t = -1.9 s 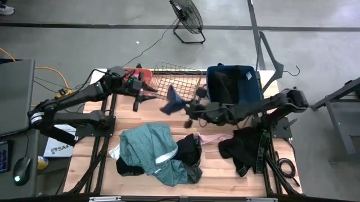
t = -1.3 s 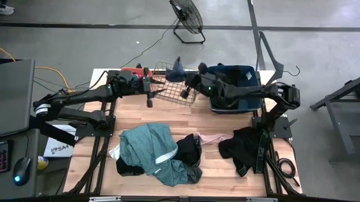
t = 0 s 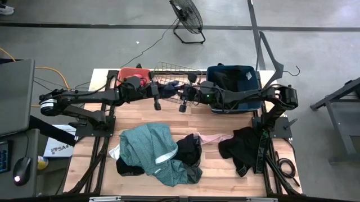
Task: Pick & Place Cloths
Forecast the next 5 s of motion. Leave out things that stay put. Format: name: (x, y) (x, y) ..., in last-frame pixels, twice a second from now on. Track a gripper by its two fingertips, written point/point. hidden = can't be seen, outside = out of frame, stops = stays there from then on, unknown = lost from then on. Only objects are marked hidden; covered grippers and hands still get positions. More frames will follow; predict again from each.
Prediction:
blue sock: (169, 89) (158, 76) (150, 79) (141, 81) (136, 83) stops
robot's left gripper: (171, 85)/(171, 87) (159, 73)/(160, 74) (140, 66)/(141, 67) (131, 69)/(132, 70) (136, 77)/(136, 77) (136, 77)/(138, 78) (133, 71)/(141, 74) (132, 68)/(141, 71) (137, 68)/(145, 72) stops
robot's right gripper: (170, 89)/(170, 89) (174, 89)/(178, 81) (180, 89)/(186, 80) (181, 90)/(187, 81) (183, 93)/(189, 83) (187, 95)/(192, 86) (189, 97)/(195, 87) (194, 106)/(199, 96) (213, 132)/(215, 122) (215, 142)/(217, 133) (217, 140)/(219, 132)

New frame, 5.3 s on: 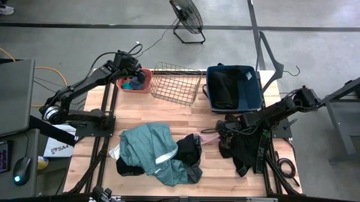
pink sock: (214, 138) (210, 135) (207, 132) (193, 114) (185, 95) (182, 92) (180, 92) (179, 92) (179, 91) (168, 79) (152, 75)
robot's left gripper: (138, 68)/(145, 73) (138, 68)/(145, 73) (147, 68)/(152, 73) (159, 68)/(163, 76) (168, 73)/(169, 84) (172, 78)/(172, 90) (176, 82)/(176, 95) (178, 85)/(178, 93) (178, 88)/(178, 88) (170, 72)/(170, 73) (144, 60)/(144, 60)
robot's right gripper: (219, 138)/(220, 132) (216, 139)/(216, 139) (209, 132)/(209, 132) (195, 111)/(195, 111) (188, 87)/(188, 87) (186, 77)/(186, 77) (182, 83)/(182, 83) (181, 84)/(181, 84) (181, 85)/(182, 84) (189, 84)/(194, 73) (189, 85)/(195, 75)

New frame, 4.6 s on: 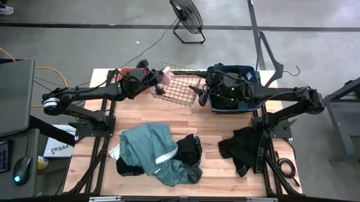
pink sock: (166, 76) (148, 74) (137, 71) (137, 71) (132, 75) (129, 80) stops
robot's left gripper: (165, 68)/(165, 68) (141, 59)/(141, 59) (122, 63)/(122, 63) (123, 70)/(123, 70) (126, 74)/(126, 74) (129, 83)/(129, 83) (127, 78)/(130, 79) (127, 65)/(132, 67) (125, 66)/(130, 68) stops

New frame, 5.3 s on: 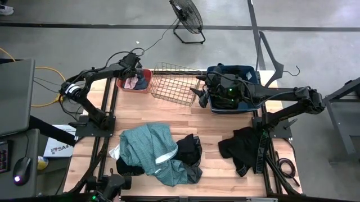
robot's left gripper: (127, 70)/(129, 71) (128, 72)/(128, 72) (130, 80)/(130, 80) (130, 79)/(130, 79) (129, 77)/(131, 78) (129, 70)/(132, 71) (135, 74)/(135, 74) (135, 78)/(135, 78) (134, 80)/(134, 80) (133, 74)/(135, 75) (130, 67)/(135, 69)
robot's right gripper: (190, 88)/(196, 78) (190, 88)/(196, 78) (190, 88)/(196, 78) (191, 89)/(196, 79) (191, 89)/(196, 79) (191, 89)/(196, 79) (191, 89)/(196, 79) (191, 89)/(196, 79) (191, 89)/(197, 80) (191, 89)/(197, 80) (196, 94)/(202, 84)

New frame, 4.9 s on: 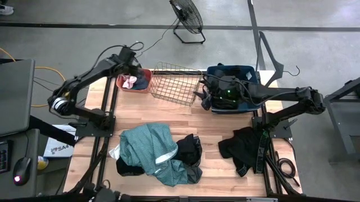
black boxer briefs: (245, 150) (245, 150) (245, 150) (242, 151) (236, 152) (229, 154) (212, 143) (195, 115) (185, 92) (179, 80) (179, 82)
robot's left gripper: (130, 68)/(134, 70) (140, 68)/(144, 71) (143, 69)/(147, 72) stops
robot's right gripper: (194, 92)/(199, 82) (210, 120)/(213, 110) (232, 139)/(239, 133) (236, 147)/(244, 142) (237, 150)/(243, 147) (229, 153)/(229, 153) (213, 140)/(213, 140) (199, 109)/(199, 109) (190, 85)/(190, 85) (177, 71)/(178, 71) (174, 71)/(174, 71)

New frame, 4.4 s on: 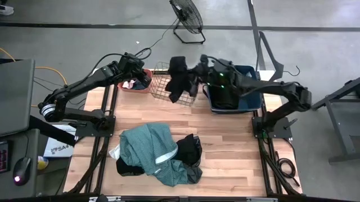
black boxer briefs: (179, 79) (179, 81) (178, 84) (177, 86) (173, 88) stops
robot's left gripper: (144, 70)/(147, 72) (143, 70)/(147, 73) (143, 70)/(147, 73) (144, 71)/(147, 74) (147, 83)/(149, 86) (144, 105)/(145, 109) (142, 117)/(143, 126) (141, 127)/(142, 139) (140, 134)/(141, 143) (140, 138)/(140, 138) (143, 124)/(143, 125)
robot's right gripper: (180, 72)/(180, 72) (174, 69)/(174, 69) (177, 80)/(178, 80) (177, 85)/(180, 79) (186, 89)/(191, 79) (192, 104)/(196, 92) (194, 112)/(196, 99) (193, 116)/(196, 104) (193, 117)/(196, 105) (193, 117)/(196, 105) (198, 117)/(201, 104)

